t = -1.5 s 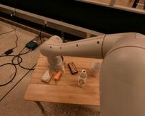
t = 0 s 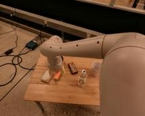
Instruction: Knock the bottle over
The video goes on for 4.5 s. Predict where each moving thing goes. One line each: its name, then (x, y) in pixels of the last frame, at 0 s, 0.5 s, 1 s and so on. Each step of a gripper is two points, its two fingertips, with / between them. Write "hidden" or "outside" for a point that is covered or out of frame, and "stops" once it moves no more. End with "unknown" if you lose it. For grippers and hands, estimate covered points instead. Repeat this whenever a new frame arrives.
clear plastic water bottle: (82, 79) (82, 79) (82, 79) (82, 79) (82, 79) (82, 79) (81, 73) (80, 68) (83, 72) (83, 72)
robot's right gripper: (50, 77)/(65, 76) (50, 77)/(65, 76) (52, 78)/(66, 77) (56, 82)/(70, 82) (62, 83)/(76, 83) (68, 84)/(82, 84) (72, 76)/(85, 76) (72, 73)/(84, 73) (72, 73)/(84, 72) (71, 73)/(84, 72)

